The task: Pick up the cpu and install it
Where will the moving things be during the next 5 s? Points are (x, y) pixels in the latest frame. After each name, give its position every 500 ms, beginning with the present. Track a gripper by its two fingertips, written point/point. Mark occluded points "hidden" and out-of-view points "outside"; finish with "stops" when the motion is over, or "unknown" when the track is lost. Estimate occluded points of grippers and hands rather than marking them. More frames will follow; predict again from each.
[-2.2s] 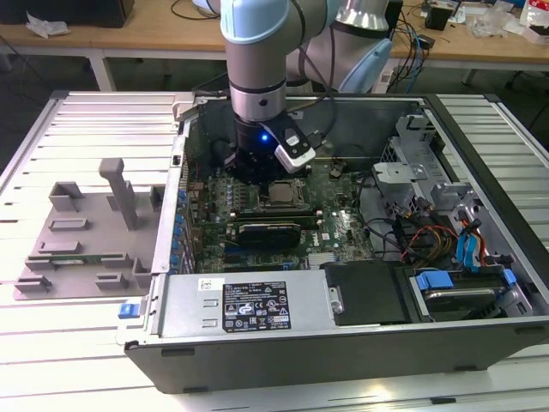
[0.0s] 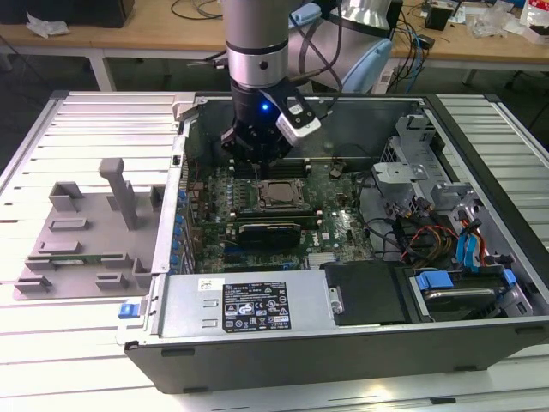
gripper: (265, 178)/(265, 178) (272, 178)/(271, 178) (284, 178)/(284, 178) (285, 178)/(285, 178) (285, 178)/(285, 178) (286, 178)/(286, 178) (287, 178)/(286, 178) (287, 178)/(287, 178) (287, 178)/(286, 178) (283, 178)/(283, 178) (278, 178)/(277, 178)

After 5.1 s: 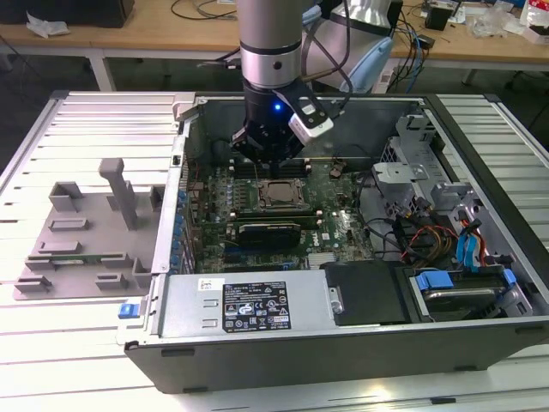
thin metal CPU socket lever: (256, 169) (256, 169) (256, 169) (256, 169) (256, 169) (256, 169) (256, 169) (259, 169) (267, 170) (275, 172) (275, 172)
gripper: (275, 178)/(275, 178) (262, 178)/(261, 178) (260, 178)/(260, 178) (253, 177)/(252, 177) (250, 172)/(249, 173) (247, 166)/(247, 166) (246, 159)/(245, 159) (251, 159)/(250, 159) (259, 159)/(259, 160) stops

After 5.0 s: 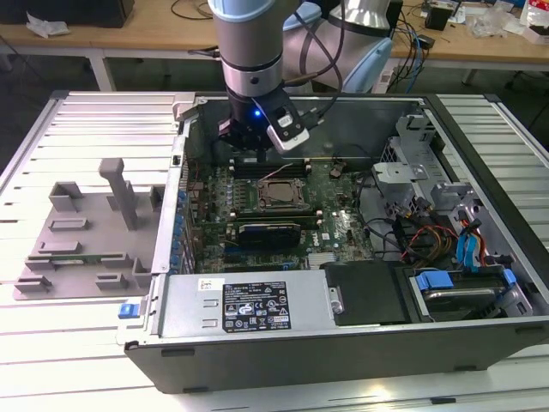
gripper: (262, 161)/(262, 161) (264, 162)/(264, 162) (266, 165)/(266, 165) (270, 170)/(269, 170) (271, 172)/(271, 172) (272, 170)/(272, 170) (275, 172)/(275, 172) (279, 174)/(278, 174) stops

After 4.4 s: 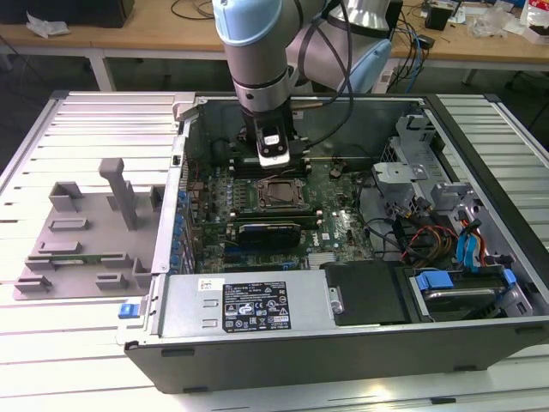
gripper: (279, 172)/(279, 172) (279, 175)/(279, 175) (279, 177)/(279, 177) (281, 179)/(280, 179) (283, 180)/(283, 179) (288, 179)/(288, 179) (289, 178)/(288, 178) (290, 179)/(289, 179) (291, 187)/(291, 187) (287, 188)/(287, 188) (279, 189)/(279, 189)

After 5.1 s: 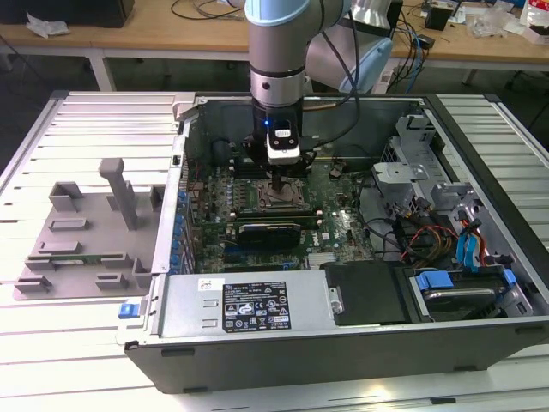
gripper: (279, 189)/(279, 189) (280, 189)/(279, 189) (280, 189)/(280, 189) (281, 189)/(281, 189) (281, 185)/(281, 185) (282, 184)/(281, 184) (282, 183)/(281, 183) (282, 183)/(281, 183) (282, 187)/(282, 187) (283, 187)/(282, 187) (284, 178)/(283, 178)

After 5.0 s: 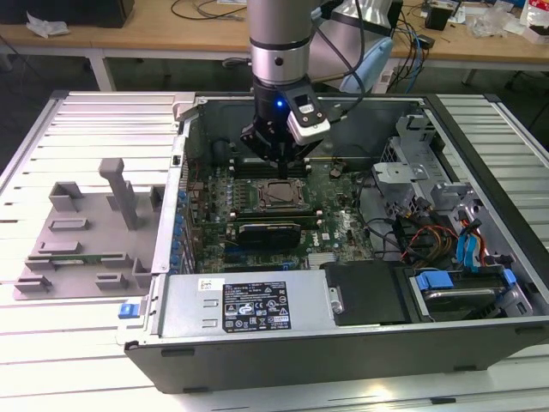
gripper: (284, 178)/(283, 178) (284, 178)/(283, 178) (284, 178)/(283, 178) (284, 177)/(283, 177) (284, 175)/(283, 175) (284, 175)/(284, 175) (284, 178)/(284, 178) (285, 182)/(285, 182) (286, 187)/(285, 187) (286, 192)/(286, 192) (286, 198)/(286, 198)

